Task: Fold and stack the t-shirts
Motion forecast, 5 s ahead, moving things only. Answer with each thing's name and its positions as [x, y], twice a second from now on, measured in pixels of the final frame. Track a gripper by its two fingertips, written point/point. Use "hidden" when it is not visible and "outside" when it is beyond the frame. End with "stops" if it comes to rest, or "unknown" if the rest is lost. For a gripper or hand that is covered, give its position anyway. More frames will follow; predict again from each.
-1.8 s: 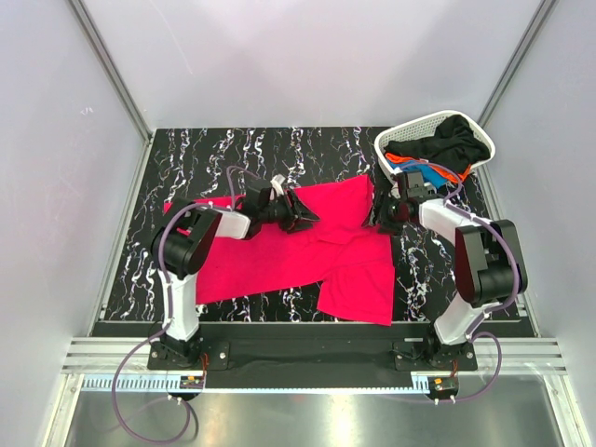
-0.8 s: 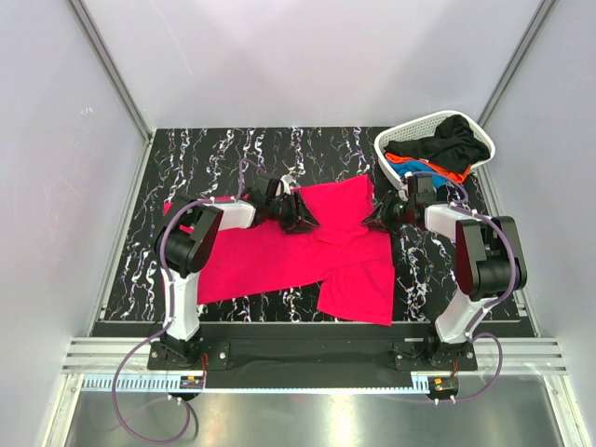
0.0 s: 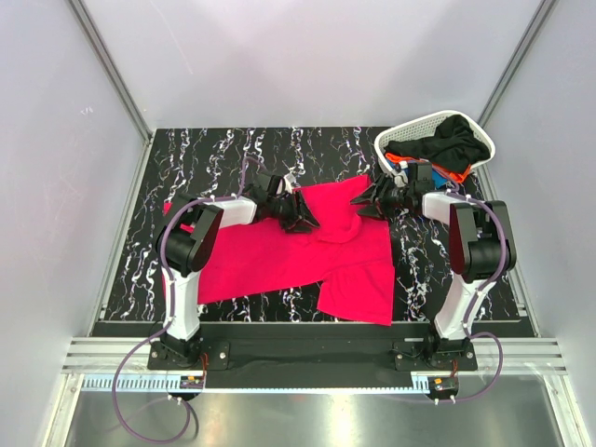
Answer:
robot's left gripper: [312, 231]/[319, 226] [312, 230]/[319, 225] [305, 238]/[311, 234] [309, 239]/[315, 235] [310, 239]/[313, 237] [310, 238]/[314, 235] [305, 233]/[313, 230] [304, 234]/[313, 230] stops
robot's right gripper: [351, 203]/[357, 211] [359, 220]/[367, 228] [368, 228]/[373, 231] [367, 230]/[371, 233] [364, 234]/[368, 237] [364, 230]/[365, 231] [346, 201]/[353, 208] [361, 217]/[371, 223] [361, 219]/[371, 225] [360, 221]/[370, 227] [362, 223]/[363, 224]

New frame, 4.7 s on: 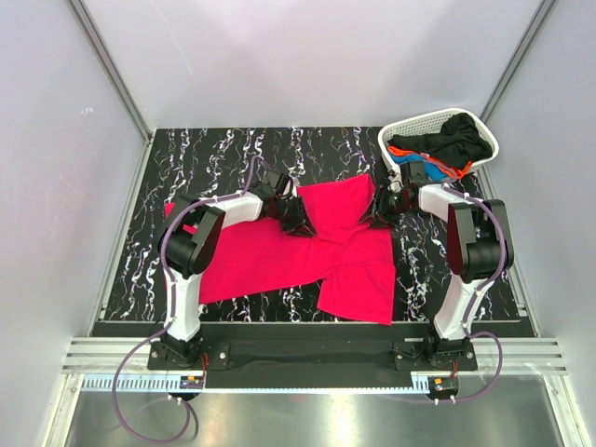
robot's left gripper: [312, 236]/[316, 234] [313, 232]/[313, 232] [310, 204]/[310, 204] [304, 219]/[308, 216] [319, 230]/[333, 232] [319, 233]/[331, 243] [321, 227]/[322, 229] [316, 214]/[318, 215] [317, 210]/[319, 211] [318, 213]/[320, 214] [313, 222]/[324, 227]
robot's right gripper: [361, 222]/[368, 226] [359, 217]/[359, 217] [350, 194]/[354, 199] [353, 205]/[361, 212] [361, 217]/[374, 227] [371, 211]/[384, 223] [369, 218]/[381, 230] [366, 219]/[367, 220] [356, 216]/[363, 221] [352, 213]/[358, 218] [349, 212]/[352, 215]

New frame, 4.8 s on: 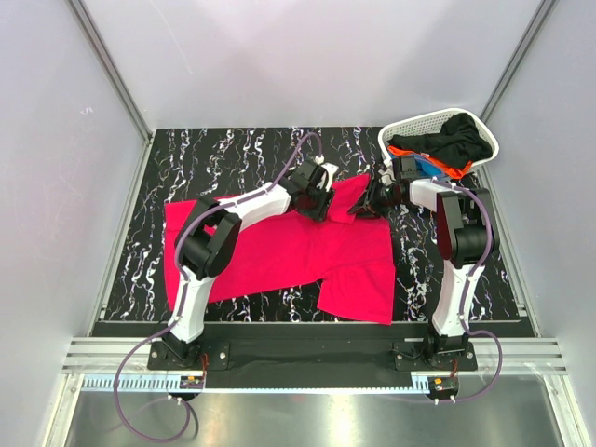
red t-shirt: [291, 246] [291, 246] [291, 246] [291, 246] [291, 246] [291, 246] [291, 246] [292, 239] [292, 232] stops
robot's left gripper: [314, 215]/[325, 219] [314, 225]/[320, 228] [311, 230]/[314, 231] [308, 234]/[312, 236] [301, 236]/[314, 243] [233, 208]/[245, 206] [189, 217]/[199, 208] [188, 208]/[196, 198] [183, 206]/[195, 194] [177, 268]/[190, 255] [168, 286]/[178, 270]
robot's right gripper: [349, 213]/[353, 216] [349, 214]/[351, 215] [352, 215]/[352, 215] [356, 230]/[356, 230] [363, 237]/[368, 241] [368, 193]/[376, 196] [365, 188]/[365, 188] [367, 182]/[371, 183] [356, 176]/[371, 178] [344, 234]/[362, 236] [346, 261]/[364, 264]

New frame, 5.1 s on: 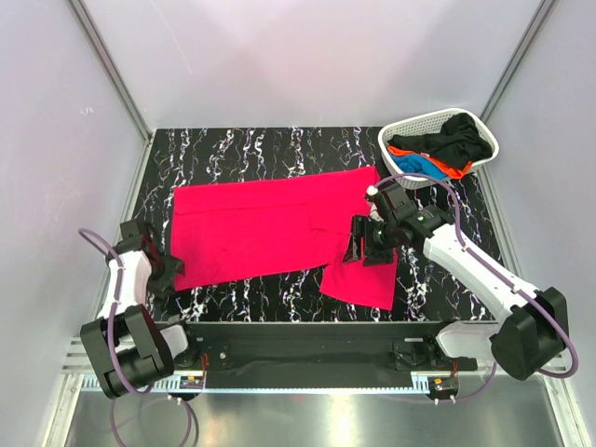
red t-shirt: [292, 232] [292, 232] [292, 232] [292, 232] [292, 232] [292, 232] [293, 232] [294, 233] [294, 231] [292, 224] [289, 218]
robot's left gripper: [172, 292]/[181, 275] [179, 293]/[185, 278] [180, 289]/[182, 285] [179, 284]/[179, 284] [181, 281]/[181, 281] [181, 278]/[181, 278] [182, 278]/[182, 278] [182, 278]/[182, 278] [176, 281]/[176, 281] [174, 276]/[174, 276] [171, 241]/[171, 241]
robot's right gripper: [345, 261]/[362, 264] [350, 261]/[367, 264] [353, 261]/[369, 265] [375, 270]/[389, 278] [387, 273]/[399, 281] [389, 272]/[397, 278] [392, 275]/[396, 278] [394, 276]/[394, 276] [400, 276]/[400, 276] [402, 259]/[402, 259] [396, 209]/[396, 209]

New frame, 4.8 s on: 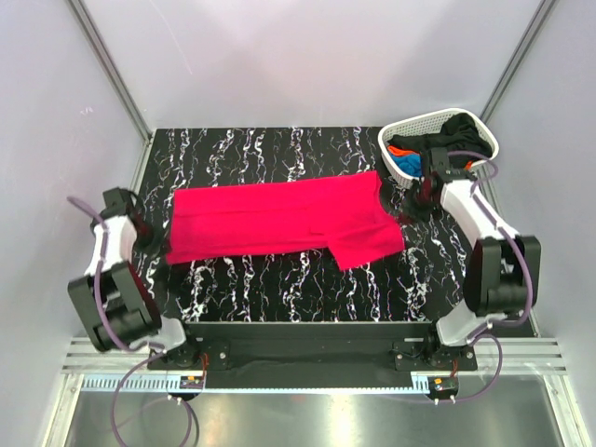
red t-shirt: [291, 220] [286, 213] [284, 211] stops
robot's left gripper: [169, 250]/[169, 250] [171, 230]/[171, 230] [172, 223]/[173, 223] [174, 222]/[174, 222] [170, 224]/[176, 216] [180, 220]/[191, 210] [196, 235]/[204, 226] [200, 239]/[207, 231] [198, 240]/[204, 232] [198, 240]/[204, 233] [198, 246]/[205, 238]
robot's right gripper: [398, 221]/[398, 221] [394, 200]/[394, 200] [392, 194]/[392, 194] [391, 193]/[391, 193] [389, 190]/[391, 191] [341, 175]/[353, 177] [317, 211]/[321, 212] [316, 221]/[316, 221] [317, 215]/[317, 215] [314, 206]/[314, 206] [313, 203]/[313, 203]

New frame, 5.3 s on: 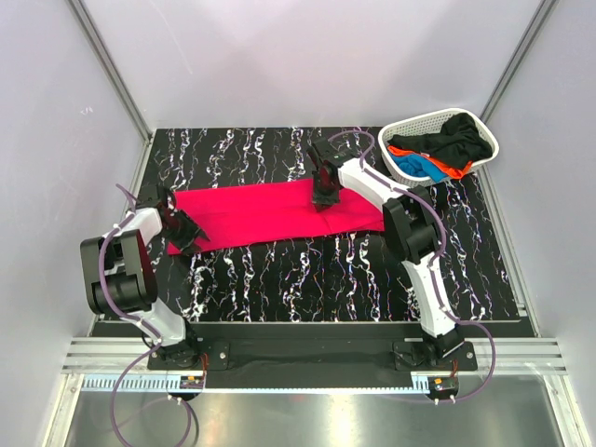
robot's left gripper: [201, 248]/[208, 240] [201, 248]/[208, 240] [202, 251]/[208, 243] [201, 251]/[208, 243] [232, 225]/[245, 218] [300, 225]/[309, 219] [300, 227]/[309, 221] [300, 228]/[309, 222] [299, 229]/[308, 223] [312, 224]/[318, 219] [320, 221]/[325, 216]
robot's right gripper: [319, 211]/[319, 211] [321, 215]/[321, 215] [318, 206]/[318, 206] [320, 200]/[320, 200] [331, 191]/[342, 193] [389, 222]/[396, 225] [386, 228]/[392, 230] [392, 229]/[392, 229] [395, 229]/[396, 229] [394, 218]/[404, 221] [396, 221]/[406, 224]

